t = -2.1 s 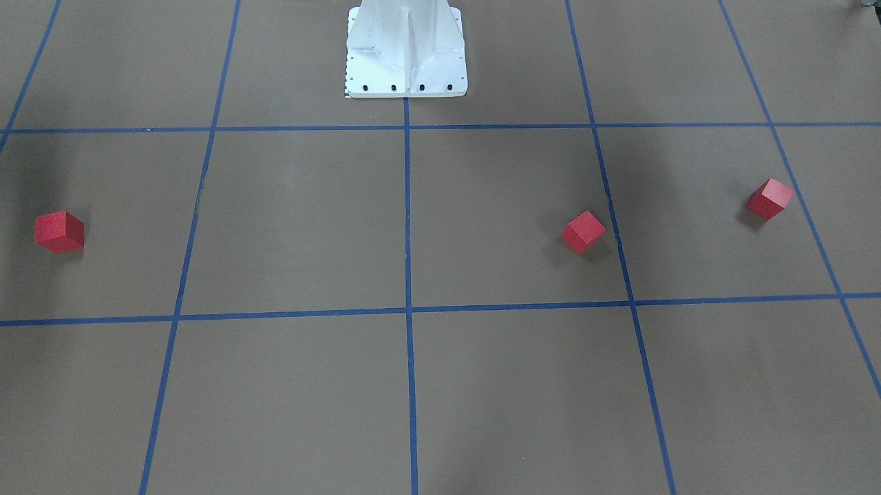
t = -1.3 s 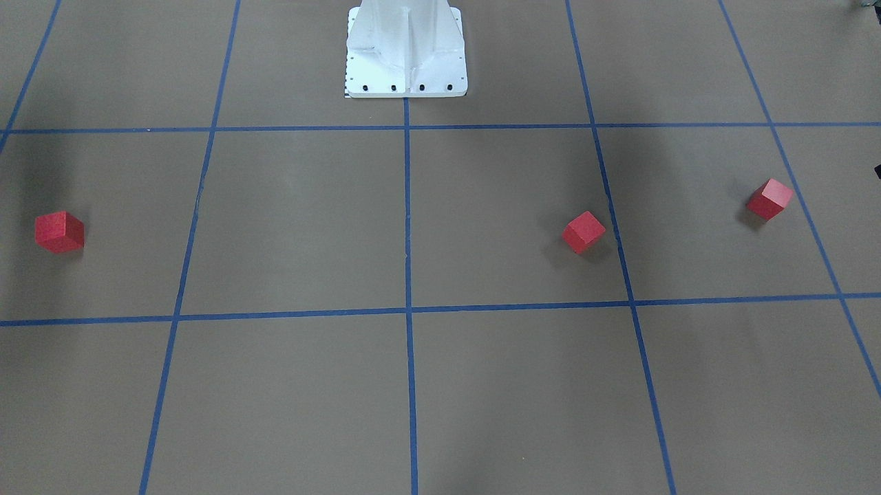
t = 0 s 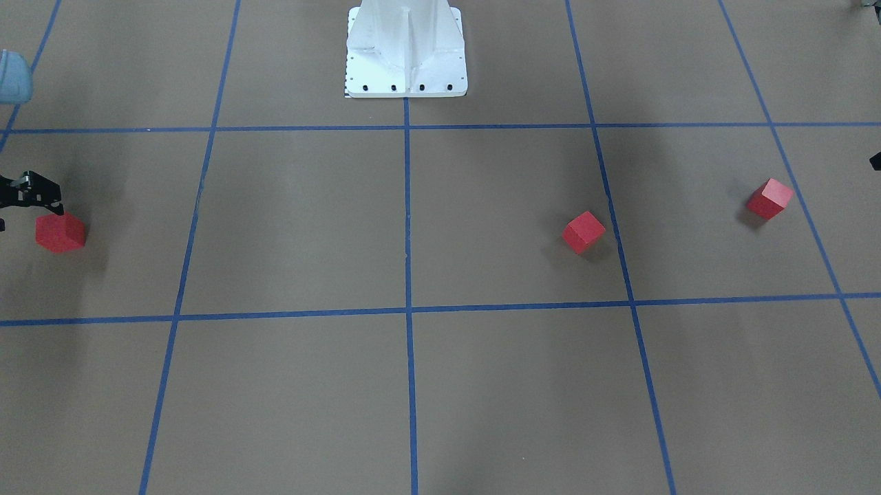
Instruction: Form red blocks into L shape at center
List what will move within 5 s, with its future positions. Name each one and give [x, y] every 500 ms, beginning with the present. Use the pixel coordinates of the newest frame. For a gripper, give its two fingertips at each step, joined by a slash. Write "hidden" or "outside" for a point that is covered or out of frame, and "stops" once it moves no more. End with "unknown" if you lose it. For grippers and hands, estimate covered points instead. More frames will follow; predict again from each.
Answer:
red cube: [59, 232] [62, 232] [65, 231] [149, 230] [259, 228] [393, 212] [403, 212] stops
robot's left gripper: outside/[875, 167] outside/[875, 166] outside/[875, 165] outside/[872, 164] outside/[862, 163] outside/[856, 161] outside/[856, 161] outside/[856, 161] outside/[855, 162] [802, 186]/[760, 181] [666, 196]/[625, 205]
robot's right gripper: [59, 213]/[5, 227] [80, 231]/[31, 241] [87, 232]/[56, 239] [111, 228]/[82, 234] [282, 230]/[254, 231] [412, 215]/[384, 214] [424, 214]/[398, 212] [420, 217]/[394, 215] [420, 217]/[394, 215] [434, 209]/[388, 209] [399, 209]/[350, 209]

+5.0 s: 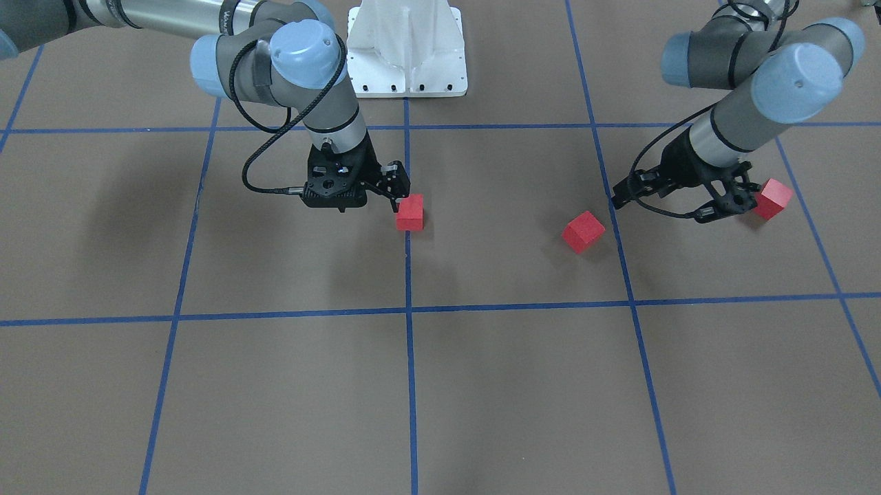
red cube: [584, 232] [584, 232] [584, 232] [585, 232] [572, 233] [542, 236] [464, 248] [422, 250] [408, 244] stops
robot's left gripper: [660, 196]/[618, 206] [612, 203]/[572, 217] [600, 217]/[562, 235] [603, 227]/[566, 245] [594, 227]/[566, 243] [547, 232]/[525, 241] [468, 257]/[439, 259] [424, 261]/[394, 261] [416, 253]/[388, 251] [420, 246]/[393, 245] [420, 243]/[393, 242]
robot's right gripper: [396, 210]/[347, 210] [366, 221]/[317, 222] [361, 224]/[312, 225] [360, 225]/[311, 226] [357, 228]/[308, 228] [299, 232]/[247, 232] [246, 236]/[192, 238] stops

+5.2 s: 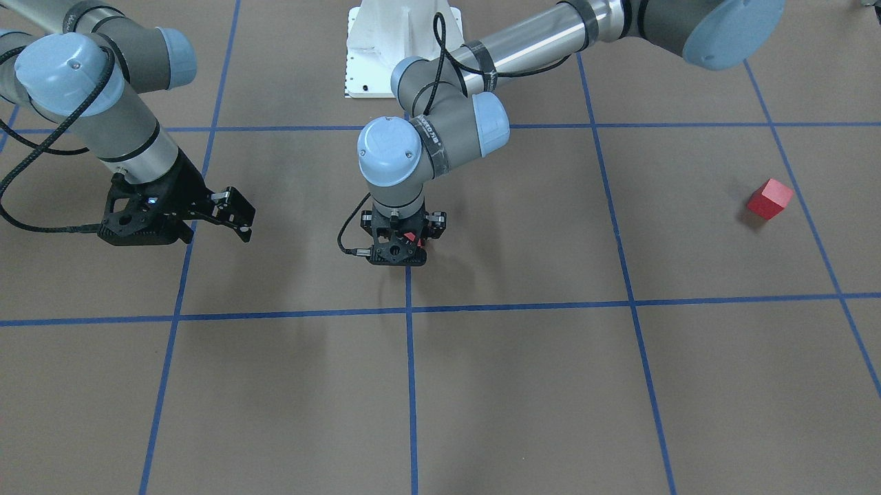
robot's left gripper: [420, 243]/[393, 242] [421, 242]/[394, 241] [421, 242]/[395, 241] [422, 241]/[394, 241] [427, 236]/[383, 236] [435, 220]/[385, 219] [547, 196]/[497, 192] [716, 198]/[664, 186] [807, 210]/[759, 190] [806, 209]/[761, 188] [796, 208]/[753, 187]

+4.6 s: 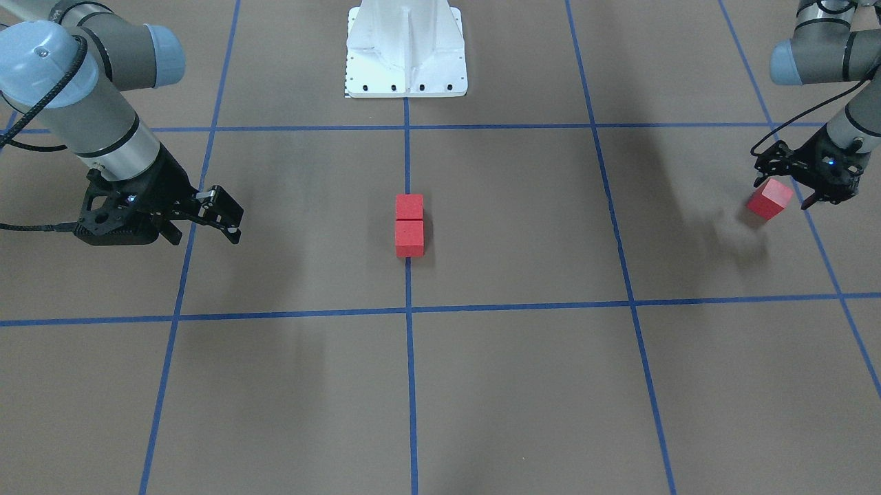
red cube: [769, 198] [769, 199] [768, 199] [721, 198] [674, 197] [586, 193] [497, 197] [466, 216] [446, 228] [441, 232] [440, 233]
robot's left gripper: [802, 208]/[757, 187] [796, 209]/[753, 189] [792, 211]/[756, 195] [772, 222]/[746, 212] [722, 210]/[693, 207] [592, 183]/[568, 194] [502, 184]/[489, 206] [467, 206]/[465, 231] [451, 215]/[451, 241] [444, 221]/[445, 247] [443, 224]/[444, 249]
robot's right gripper: [236, 240]/[182, 241] [233, 240]/[179, 241] [183, 237]/[127, 240] [86, 227]/[27, 235] [57, 225]/outside [31, 220]/outside [10, 213]/outside stops

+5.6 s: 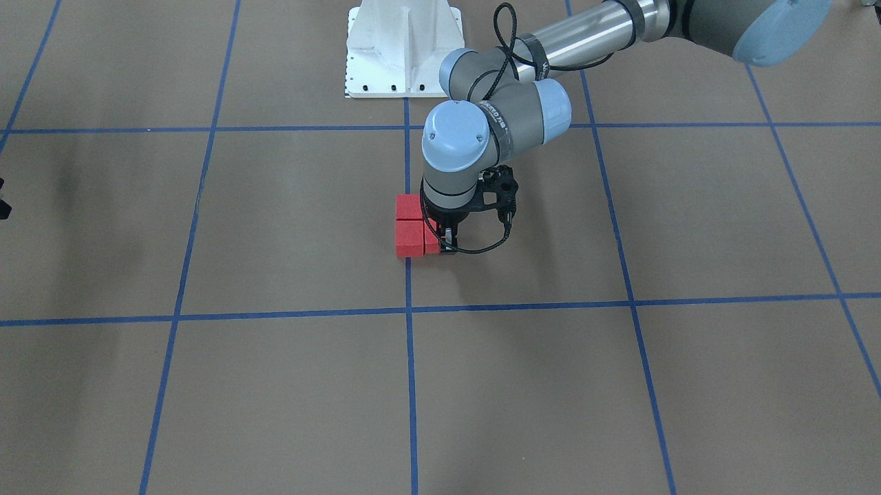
robot's left gripper: [443, 223]/[444, 249] [442, 223]/[443, 248] [442, 222]/[442, 247] [441, 222]/[442, 247] [442, 224]/[443, 249] [441, 224]/[442, 250] [438, 211]/[439, 255] [445, 199]/[443, 243] [546, 143]/[523, 176] [689, 127]/[648, 140] [852, 149]/[802, 142]
robot's right gripper: [5, 215]/outside [4, 214]/outside [3, 214]/outside [3, 214]/outside [2, 215]/outside [1, 214]/outside [0, 213]/outside outside outside outside outside

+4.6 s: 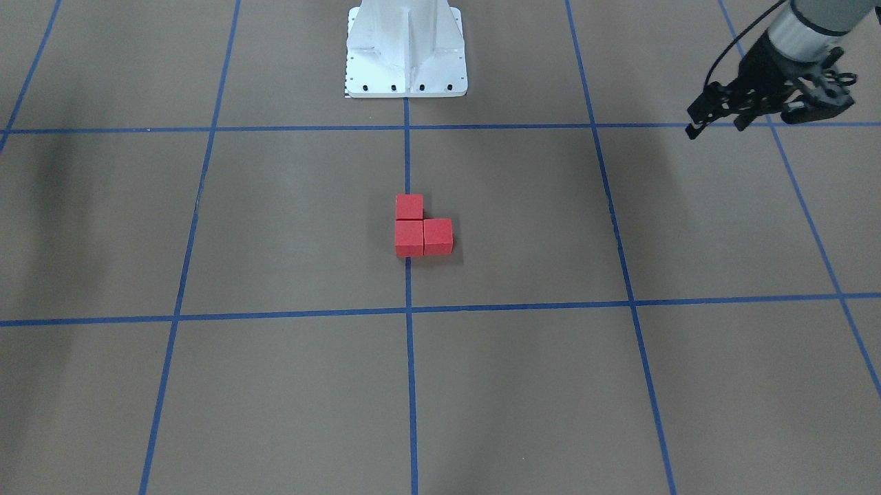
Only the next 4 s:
robot's left gripper: [732, 130]/[687, 137] [880, 154]/[829, 145] outside outside stops

